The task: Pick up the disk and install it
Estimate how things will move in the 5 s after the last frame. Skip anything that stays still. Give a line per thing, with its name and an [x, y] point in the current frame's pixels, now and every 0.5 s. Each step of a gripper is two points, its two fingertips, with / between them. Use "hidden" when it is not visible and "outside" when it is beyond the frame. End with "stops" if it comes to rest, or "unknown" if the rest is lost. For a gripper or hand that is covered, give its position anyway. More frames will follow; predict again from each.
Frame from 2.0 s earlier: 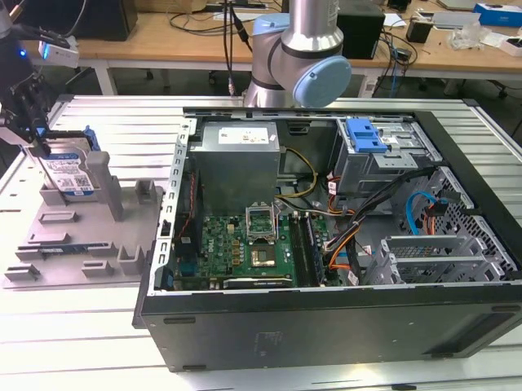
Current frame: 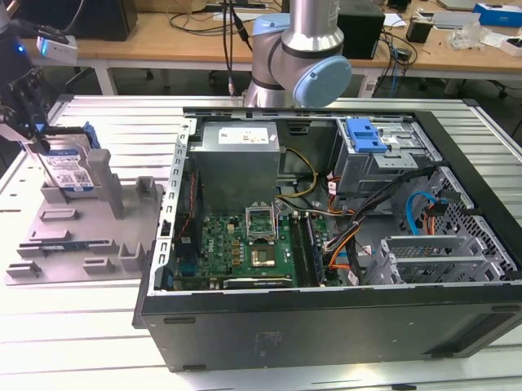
hard disk in blue caddy: [71, 166] [69, 161] [66, 156] [64, 151] [60, 143] [56, 134] [52, 123] [47, 112] [42, 99] [34, 84] [30, 77]
gripper: [48, 142]/[42, 153] [46, 138]/[41, 149] [44, 133]/[38, 144] [41, 127]/[35, 138] [37, 117]/[30, 128] [32, 108]/[26, 119] [26, 96]/[19, 107] [19, 82]/[12, 93] [12, 69]/[4, 79] [4, 53]/outside outside

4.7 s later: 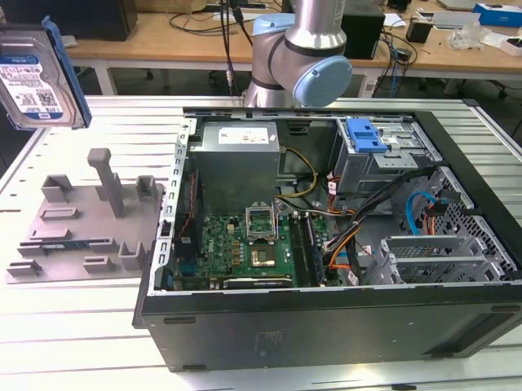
hard disk in blue caddy: [31, 78] [30, 76] [33, 75] [41, 76] [49, 77] [57, 78] [75, 78] [100, 78] [125, 77] [151, 77] [178, 76]
gripper: [1, 46]/outside outside outside outside [9, 45]/[0, 55] [25, 46]/[16, 56] [44, 46]/[36, 57] [79, 47]/[73, 58] [103, 46]/[98, 57] [130, 42]/[126, 52] [159, 41]/[156, 52]

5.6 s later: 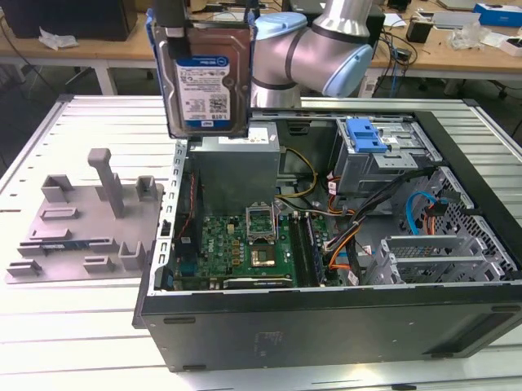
hard disk in blue caddy: [204, 80] [218, 89] [237, 100] [262, 110] [287, 121] [312, 132] [338, 143] [381, 152] [399, 156] stops
gripper: [185, 46]/[184, 57] [197, 52]/[197, 64] [212, 61]/[212, 74] [231, 69]/[232, 83] [263, 80]/[266, 95] [287, 88]/[291, 104] [313, 97]/[320, 115] [361, 109]/[370, 128] [375, 111]/[385, 130] stops

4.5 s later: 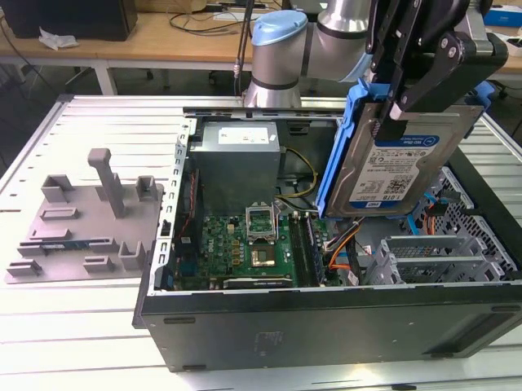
hard disk in blue caddy: [400, 156] [400, 157] [400, 158] [400, 159] [400, 160] [401, 160] [405, 163] [410, 163] [417, 164] [423, 165] [429, 167]
gripper: [375, 111]/[386, 130] [376, 111]/[386, 130] [377, 112]/[388, 131] [374, 115]/[384, 134] [373, 115]/[383, 134] [375, 116]/[384, 134] [379, 117]/[388, 136] [381, 118]/[390, 136] [395, 118]/[404, 136] [399, 119]/[409, 137] [406, 121]/[417, 139]

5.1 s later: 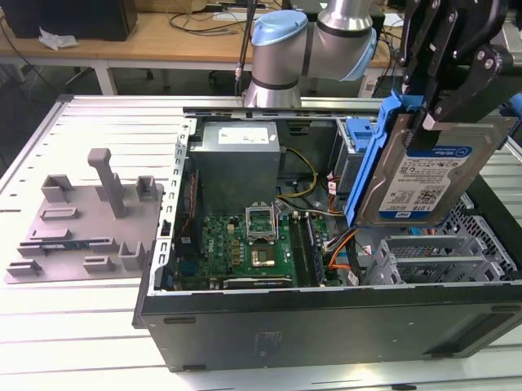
hard disk in blue caddy: [431, 167] [442, 169] [454, 170] [470, 172] [484, 173] [487, 173] [489, 174] [489, 175] [488, 179] [487, 182] [486, 186]
gripper: [408, 122]/[419, 140] [419, 123]/[431, 141] [434, 124]/[447, 143] [448, 125]/[462, 144] [467, 127]/[483, 145] [470, 127]/[486, 145] [470, 127]/[486, 146] [470, 129]/[486, 148] [469, 131]/[486, 150] [469, 133]/[485, 152] [469, 137]/[486, 156]

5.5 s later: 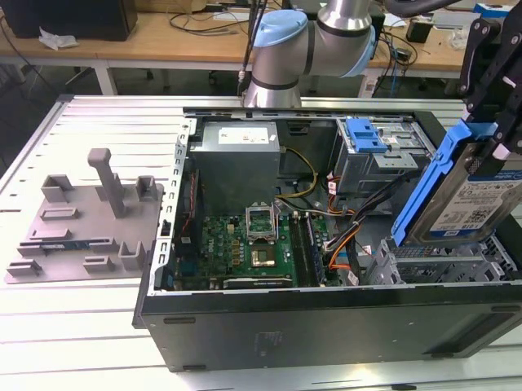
hard disk in blue caddy: [485, 189] [485, 190] [484, 191] [482, 192] [481, 194] [481, 196] [480, 198] [479, 200] [478, 203] [477, 206] [475, 210]
gripper: [465, 145]/[481, 164] [465, 146]/[481, 166] [462, 147]/[477, 166] [461, 148]/[476, 167] [461, 151]/[476, 170] [462, 152]/[476, 172] [461, 155]/[475, 174] [460, 157]/[474, 176] [459, 160]/[473, 179] [457, 164]/[470, 183] [455, 168]/[468, 187]

